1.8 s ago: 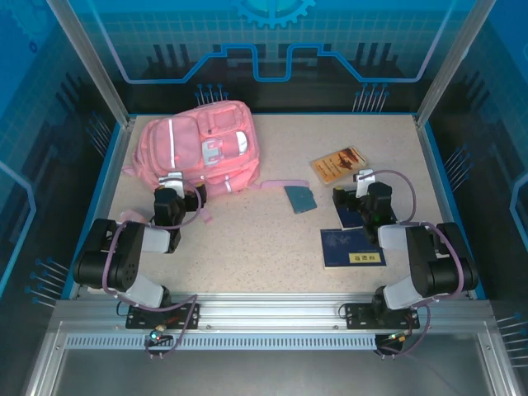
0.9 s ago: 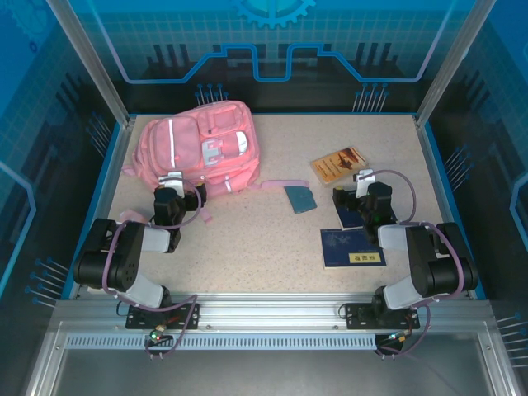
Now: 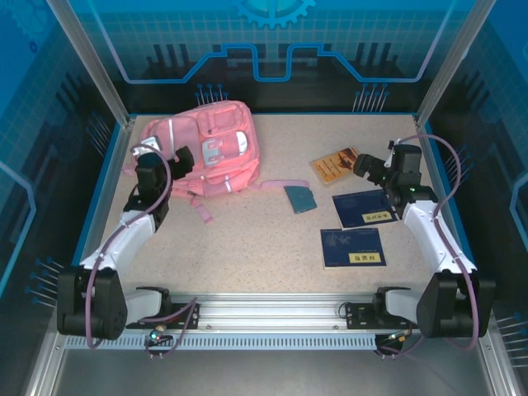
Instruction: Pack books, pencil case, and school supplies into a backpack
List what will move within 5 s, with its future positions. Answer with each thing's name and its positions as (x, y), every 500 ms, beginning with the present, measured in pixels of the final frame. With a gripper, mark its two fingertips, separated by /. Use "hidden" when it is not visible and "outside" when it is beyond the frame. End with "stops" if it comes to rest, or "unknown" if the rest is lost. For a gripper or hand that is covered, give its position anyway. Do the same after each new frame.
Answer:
pink backpack: (196, 150) (209, 155) (222, 159) (248, 174) (247, 174) (233, 178) (233, 178) stops
small teal wallet: (300, 198) (300, 198) (300, 198) (320, 209) stops
robot's left gripper: (153, 157)/(181, 147) (185, 164)/(207, 154) (227, 174)/(248, 168) (255, 178)/(277, 174) (211, 190)/(230, 184) (214, 200)/(238, 197) (242, 186)/(261, 190) (247, 185)/(257, 188) (244, 172)/(245, 173) (240, 168)/(241, 168) (246, 171)/(247, 172)
robot's right gripper: (365, 160)/(392, 173) (325, 174)/(350, 184) (313, 180)/(338, 190) (302, 186)/(325, 194) (274, 184)/(292, 193) (275, 166)/(296, 174) (306, 187)/(331, 196) (299, 187)/(320, 194) (290, 195)/(304, 195) (284, 194)/(294, 190) (274, 202)/(288, 197)

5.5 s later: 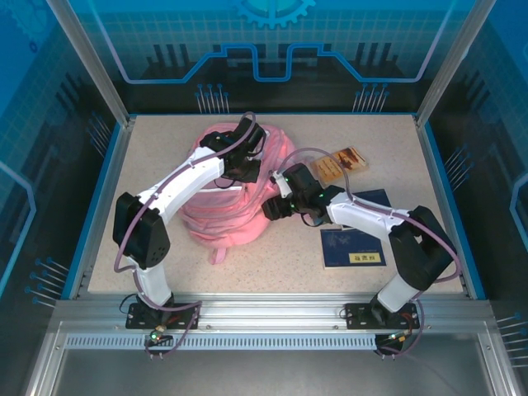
pink backpack: (235, 184) (235, 185) (235, 185) (234, 185) (234, 185) (235, 185) (239, 184) (243, 180) (242, 179) (237, 175) (225, 168)
robot's left gripper: (247, 171)/(248, 172) (248, 171)/(249, 171) (248, 171)/(249, 171) (248, 170)/(249, 171) (248, 171)/(249, 171) (248, 169)/(249, 169) (254, 167)/(255, 167) (259, 162)/(260, 162) (260, 162)/(261, 162) (236, 163)/(250, 161) (234, 209)/(246, 207)
robot's right gripper: (267, 205)/(284, 199) (280, 204)/(287, 202) (280, 204)/(282, 203) (276, 210)/(286, 206) (279, 209)/(285, 206) (281, 209)/(281, 209) (258, 233)/(258, 233) (281, 203)/(297, 204) (264, 192)/(274, 198) (259, 193)/(260, 193) (247, 175)/(247, 175)

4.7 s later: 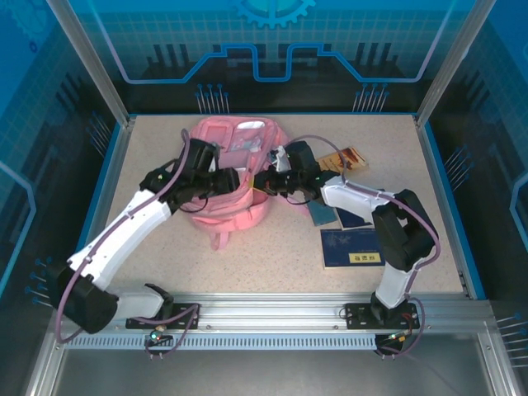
pink backpack: (234, 172) (225, 168) (224, 167) (226, 168) (231, 169) (234, 171) (237, 172) (244, 170) (253, 173) (260, 179) (260, 179)
robot's left gripper: (221, 179)/(235, 177) (240, 205)/(250, 203) (241, 202)/(245, 201) (233, 205)/(233, 205) (225, 209)/(225, 209) (248, 213)/(248, 213) (242, 214)/(242, 214) (212, 217)/(212, 217) (237, 213)/(237, 213) (271, 222)/(271, 222) (260, 227)/(269, 230)
robot's right gripper: (252, 183)/(252, 183) (246, 177)/(246, 177) (246, 177)/(246, 177) (253, 182)/(253, 182) (268, 173)/(278, 179) (259, 194)/(268, 203) (263, 197)/(263, 197) (275, 191)/(275, 191) (287, 177)/(301, 188) (288, 203)/(300, 216) (291, 216)/(301, 229)

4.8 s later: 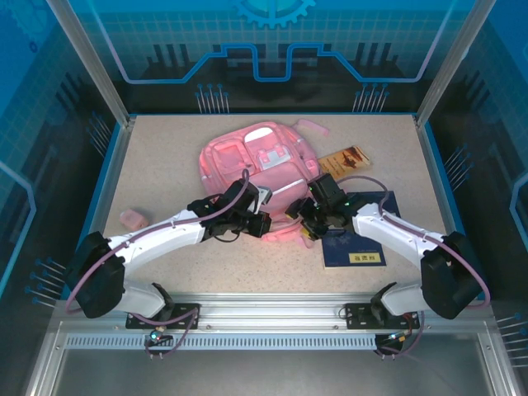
pink backpack: (261, 179) (260, 179) (260, 178) (261, 178) (262, 177) (260, 172) (255, 169) stops
navy book with yellow label: (353, 247) (353, 247) (353, 247) (353, 247) (353, 247) (353, 247) (353, 247) (353, 247) (351, 248) (339, 251) (328, 254)
robot's left gripper: (270, 221)/(271, 222) (255, 236)/(266, 239) (260, 230)/(271, 232) (263, 228)/(264, 228) (240, 223)/(241, 224) (228, 202)/(228, 202) (181, 199)/(198, 194) (185, 186)/(210, 177) (203, 187)/(231, 181) (221, 189)/(248, 186) (260, 202)/(285, 205)
robot's right gripper: (291, 214)/(302, 228) (288, 221)/(295, 229) (290, 222)/(291, 223) (291, 221)/(292, 221) (300, 213)/(301, 214) (296, 204)/(297, 205) (257, 207)/(263, 211) (302, 190)/(321, 201) (320, 222)/(340, 231) (290, 240)/(310, 243) (324, 243)/(346, 253)

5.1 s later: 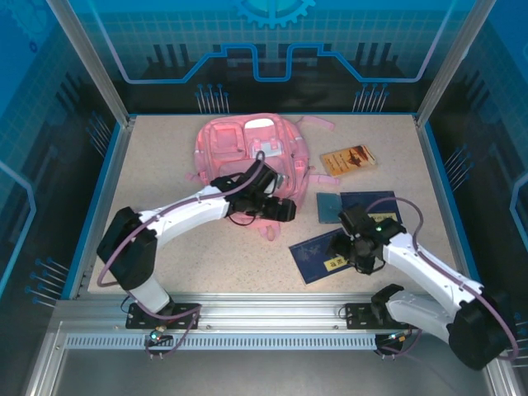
navy book with yellow label: (326, 255) (320, 251) (314, 247) (311, 244) (311, 244) (311, 244) (315, 237) (311, 216) (295, 196) (290, 183) (278, 143)
small teal wallet: (329, 208) (327, 205) (325, 203) (324, 201) (324, 201) (324, 201) (325, 199) hidden (327, 196) stops
robot's left gripper: (269, 207)/(293, 212) (296, 225)/(313, 230) (296, 230)/(310, 236) (296, 231)/(305, 234) (297, 231)/(302, 233) (297, 231)/(301, 233) (292, 227)/(305, 231) (277, 191)/(300, 191) (281, 185)/(294, 181) (278, 166)/(279, 166) (260, 132)/(260, 131)
robot's right gripper: (334, 252)/(357, 265) (338, 260)/(354, 271) (333, 251)/(343, 257) (328, 235)/(342, 242) (327, 247)/(336, 252) (328, 246)/(332, 248) (331, 241)/(332, 241) (330, 211)/(330, 211) (315, 194)/(315, 195) (311, 177)/(324, 187) (295, 165)/(301, 186)

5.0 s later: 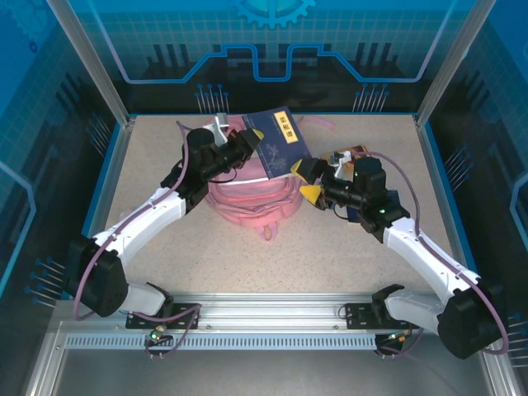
pink backpack: (252, 169) (252, 169) (252, 169) (252, 169) (251, 169) (251, 169) (251, 168) (258, 171) (265, 174) (270, 176) (270, 176)
navy book with yellow label: (278, 143) (283, 146) (287, 150) (292, 153) (305, 163) (318, 173) (332, 182) (323, 186) (314, 189) (297, 181) (279, 172)
robot's left gripper: (260, 133)/(261, 131) (257, 128)/(257, 127) (255, 130)/(256, 129) (244, 164)/(259, 150) (246, 179)/(272, 190) (254, 180)/(271, 197) (255, 180)/(265, 193) (265, 169)/(265, 169) (273, 151)/(273, 151) (280, 144)/(281, 144) (278, 143)/(278, 143)
robot's right gripper: (295, 165)/(302, 186) (289, 147)/(288, 169) (287, 146)/(286, 154) (300, 163)/(301, 165) (336, 183)/(338, 185) (339, 189)/(340, 191) (338, 191)/(340, 193) (343, 194)/(344, 196) (333, 199)/(334, 201) (302, 190)/(303, 191) (276, 168)/(280, 174)

